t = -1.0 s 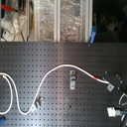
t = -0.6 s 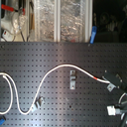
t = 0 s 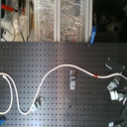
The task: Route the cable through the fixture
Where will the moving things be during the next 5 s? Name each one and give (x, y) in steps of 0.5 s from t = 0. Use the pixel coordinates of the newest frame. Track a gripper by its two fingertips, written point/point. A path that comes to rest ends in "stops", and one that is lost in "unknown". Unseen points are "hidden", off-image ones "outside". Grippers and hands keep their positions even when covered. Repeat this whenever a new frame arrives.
white cable with red marker: (42, 81) (42, 80) (44, 80) (46, 81) (42, 80) (40, 80) (38, 79) (38, 77) (38, 77) (36, 76) (31, 75)
robot gripper: outside (125, 70)/(125, 72) outside outside (125, 62)/(125, 64) (121, 59)/(119, 61) (116, 55)/(114, 57) (116, 51)/(114, 54) (115, 53)/(113, 55) (109, 55)/(107, 58) (101, 58)/(99, 61)

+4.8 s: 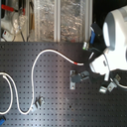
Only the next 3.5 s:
white cable with red marker: (32, 75) (30, 75) (28, 74) (28, 74) stops
robot gripper: (103, 56)/(101, 59) (98, 61)/(96, 63) (95, 65)/(93, 68) (94, 70)/(92, 73) (93, 74)/(90, 76) (92, 75)/(89, 76) stops

